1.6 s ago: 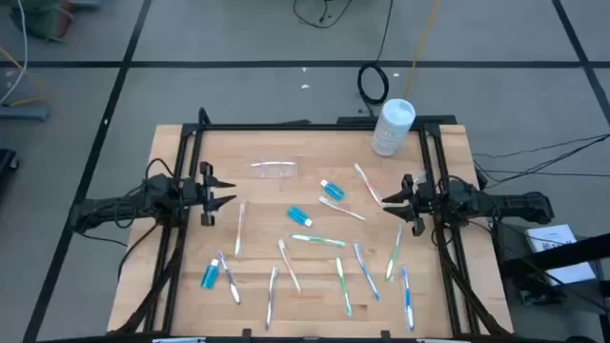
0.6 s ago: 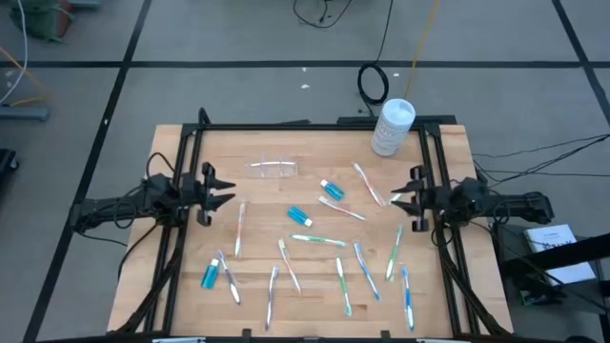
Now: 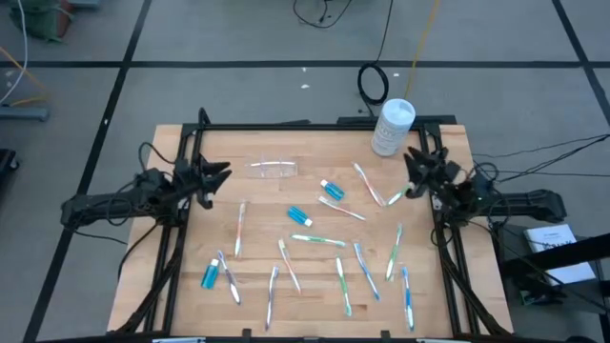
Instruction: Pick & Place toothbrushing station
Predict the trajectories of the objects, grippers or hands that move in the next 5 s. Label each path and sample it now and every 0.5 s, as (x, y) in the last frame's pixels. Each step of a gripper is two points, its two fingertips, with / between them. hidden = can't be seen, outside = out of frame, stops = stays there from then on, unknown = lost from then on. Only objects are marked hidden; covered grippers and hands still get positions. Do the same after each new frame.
orange and white toothbrush: (240, 230) (240, 230) (240, 230) (241, 223) (245, 191) (248, 161) (250, 145) (257, 151) stops
robot's left gripper: (232, 164)/(233, 171) (247, 199)/(251, 203) (237, 213)/(244, 216) (238, 214)/(241, 216) (252, 190)/(253, 190) (252, 143)/(252, 144) (251, 130)/(251, 130) (260, 141)/(261, 141) (256, 146)/(261, 149) (255, 152)/(262, 157) (267, 181)/(270, 187)
robot's right gripper: (398, 159)/(401, 154) (368, 171)/(371, 165) (367, 172)/(370, 167) (366, 175)/(369, 169) (367, 173)/(369, 168) (367, 173)/(369, 168) (367, 173)/(369, 168) (367, 173)/(369, 168) (367, 173)/(369, 168) (366, 174)/(369, 169) (364, 179)/(366, 174)

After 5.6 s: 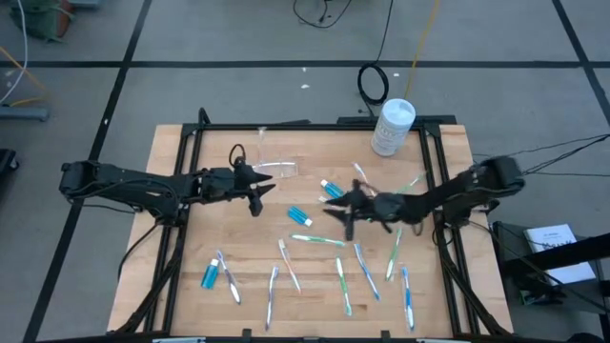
small blue bottle with white cap: (299, 216) (299, 216) (297, 218) (295, 220) (294, 222) (291, 227) (292, 225) (294, 222) (295, 222) (295, 223) (287, 195)
robot's left gripper: (273, 177)/(276, 185) (273, 177)/(276, 184) (273, 177)/(277, 184) (273, 177)/(277, 184) (278, 197)/(278, 205) (284, 206)/(282, 219) (295, 216)/(295, 229) (298, 222)/(297, 235) (299, 223)/(299, 230) (300, 224)/(299, 229) (289, 207)/(289, 213)
robot's right gripper: (321, 210)/(323, 204) (306, 221)/(308, 215) (307, 227)/(310, 221) (306, 227)/(307, 222) (305, 228)/(306, 223) (303, 228)/(302, 223) (304, 224)/(302, 220) (306, 223)/(305, 220) (306, 223)/(304, 220) (306, 223)/(304, 219) (312, 206)/(311, 201)

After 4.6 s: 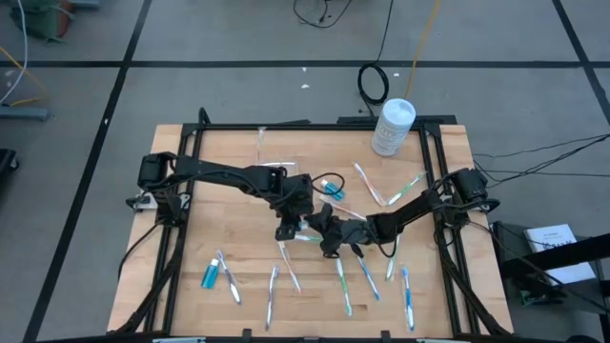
small blue bottle with white cap: (295, 223) (286, 188) (279, 160) (274, 155) (270, 158) (270, 161) (270, 163) stops
robot's left gripper: (299, 224)/(298, 229) (288, 197)/(288, 203) (281, 149)/(283, 155) (275, 147)/(278, 152) (271, 152)/(275, 155) (270, 152)/(276, 157) (269, 151)/(277, 157) (269, 145)/(276, 152) (267, 169)/(271, 177) stops
robot's right gripper: (306, 223)/(304, 219) (312, 204)/(312, 199) (312, 203)/(313, 198) (312, 204)/(313, 198) (305, 212)/(305, 205) (305, 209)/(306, 202) (305, 210)/(306, 202) (305, 210)/(306, 202) (314, 206)/(315, 199) (367, 187)/(372, 181) (397, 188)/(404, 185)

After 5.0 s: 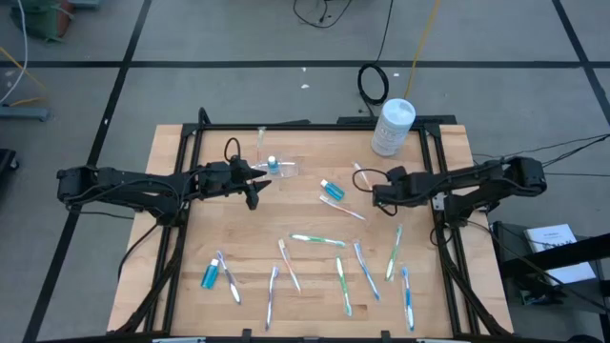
green and white toothbrush: hidden (405, 188) (398, 186) (383, 181) (355, 168) (330, 154) (313, 148) (295, 143) (281, 139) (281, 146) (284, 157)
robot's left gripper: (267, 173)/(271, 181) (267, 173)/(271, 181) (267, 173)/(271, 181) (267, 173)/(271, 181) (267, 173)/(271, 181) (270, 168)/(274, 176) (271, 164)/(275, 173) stops
robot's right gripper: (397, 188)/(404, 185) (405, 184)/(413, 184) (405, 185)/(411, 186) (384, 182)/(385, 182) (347, 166)/(348, 166) (322, 156)/(323, 156) (288, 151)/(289, 150) (281, 137)/(281, 136) (282, 135)/(283, 134) (274, 150)/(274, 149) (289, 155)/(290, 154)

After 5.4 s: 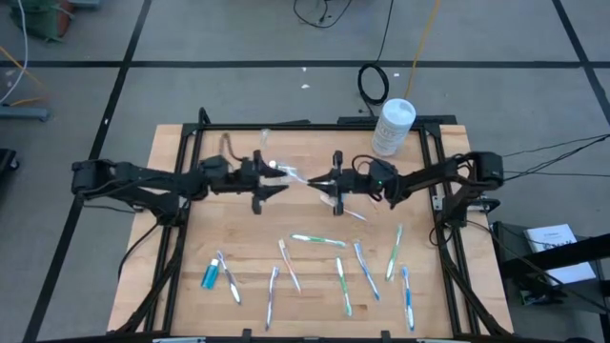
green and white toothbrush: (298, 178) (310, 183) (311, 180) (310, 176) (307, 170) (290, 160) (278, 155) (286, 159) (295, 157) stops
robot's left gripper: (289, 174)/(289, 186) (310, 180)/(308, 197) (309, 169)/(310, 183) (309, 171)/(310, 177) (306, 165)/(306, 166) (288, 142)/(288, 142) (286, 153)/(286, 155) (289, 150)/(293, 156) (292, 151)/(297, 159) (259, 181)/(261, 188) (232, 221)/(237, 228)
robot's right gripper: (308, 183)/(308, 182) (310, 183)/(310, 182) (315, 179)/(315, 179) (314, 176)/(314, 176) (314, 173)/(315, 172) (317, 168)/(320, 162) (317, 168)/(320, 162) (317, 168)/(320, 162) (317, 169)/(320, 163) stops

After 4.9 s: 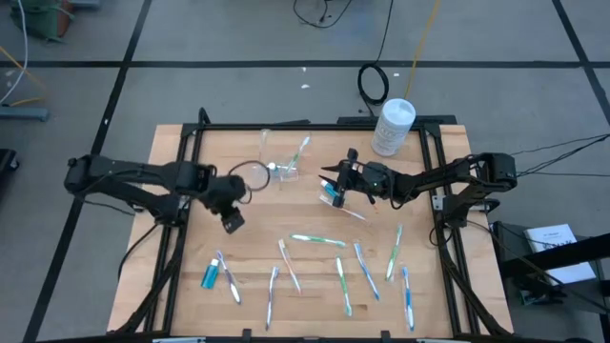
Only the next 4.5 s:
purple and white toothbrush: (229, 277) (229, 277) (229, 277) (229, 277) hidden (237, 161) (250, 140) (258, 131) (254, 145) (254, 154)
robot's left gripper: (234, 213)/(238, 220) (242, 254)/(248, 259) (223, 273)/(232, 275) (224, 258)/(232, 260) (242, 237)/(242, 237) (237, 159)/(237, 159) (262, 139)/(262, 139) (260, 117)/(260, 117) (251, 144)/(251, 144) (253, 152)/(254, 153)
robot's right gripper: (319, 174)/(321, 168) (318, 172)/(320, 166) (318, 162)/(321, 156) stops

